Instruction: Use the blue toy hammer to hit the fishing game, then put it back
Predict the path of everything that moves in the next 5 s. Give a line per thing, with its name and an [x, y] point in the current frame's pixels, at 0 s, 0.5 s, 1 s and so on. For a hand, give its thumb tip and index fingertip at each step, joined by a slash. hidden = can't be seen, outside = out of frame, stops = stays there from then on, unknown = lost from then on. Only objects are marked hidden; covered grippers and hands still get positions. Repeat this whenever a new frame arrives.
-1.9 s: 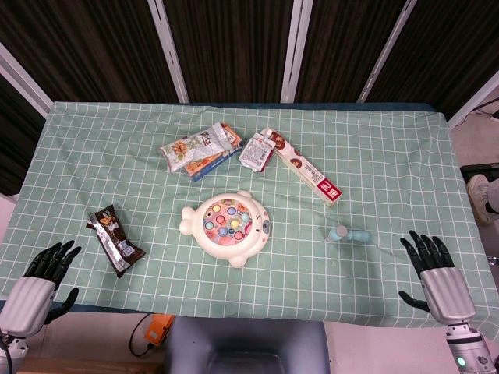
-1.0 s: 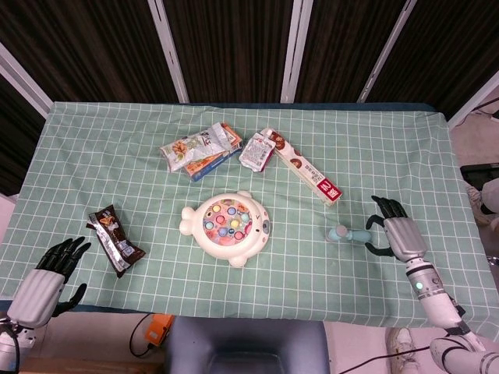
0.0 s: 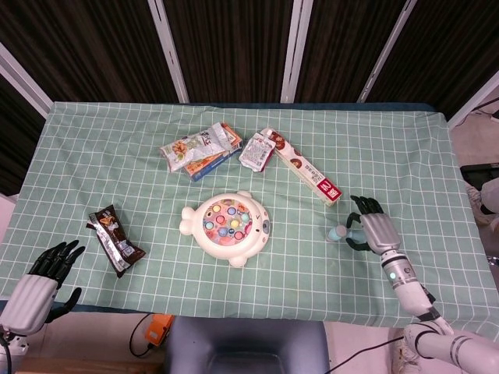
blue toy hammer: [348, 235] [348, 235] [348, 235] [348, 235] [348, 234] [347, 234] [345, 233] [343, 233] [343, 232] [347, 226] [324, 219]
right robot hand: [347, 238]/[348, 228] [346, 238]/[348, 229] [345, 238]/[347, 229] [343, 238]/[346, 228] [343, 238]/[346, 228] [343, 237]/[347, 228] [341, 237]/[346, 229] [339, 238]/[346, 230] [339, 237]/[346, 230] [342, 229]/[349, 223] [321, 223]/[328, 214]

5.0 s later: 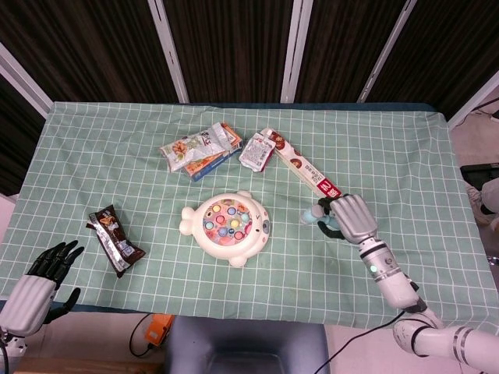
blue toy hammer: [322, 218] [257, 217] [240, 222] [233, 225] [233, 226] [235, 225] [241, 220] [244, 219] [251, 215] [259, 211] [275, 211]
right robot hand: [320, 223]/[327, 213] [259, 223]/[258, 212] [240, 229]/[237, 217] [233, 233]/[228, 221] [232, 235]/[228, 222] [234, 234]/[230, 221] [240, 229]/[235, 215] [242, 228]/[238, 215] [250, 224]/[245, 211] [258, 221]/[253, 207] [274, 220]/[270, 205]

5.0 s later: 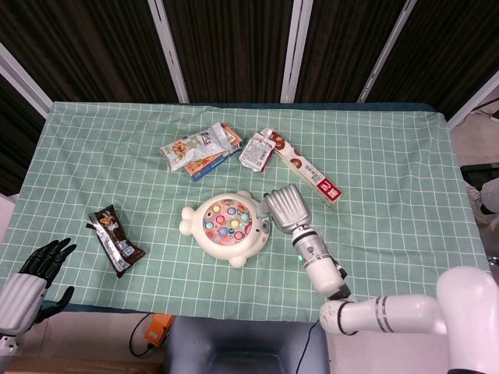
blue toy hammer: [275, 211] [329, 223] [338, 232] [339, 234] [341, 236] [343, 236] [344, 235] [345, 235] [347, 235] [347, 230] [347, 229]
right robot hand: [274, 220]/[270, 205] [327, 230]/[327, 216] [336, 238]/[337, 226] [337, 240]/[336, 227] [340, 242]/[338, 230] [342, 242]/[342, 233] [342, 242]/[342, 231] [344, 242]/[342, 231] [346, 242]/[345, 229] [344, 235]/[345, 224] [345, 234]/[346, 222]

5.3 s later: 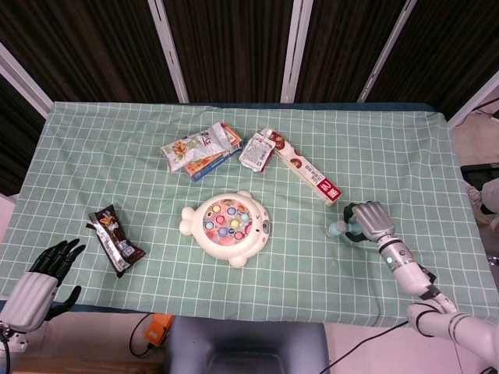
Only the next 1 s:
right robot hand: [346, 233]/[346, 221] [352, 231]/[349, 216] [384, 265]/[386, 221]

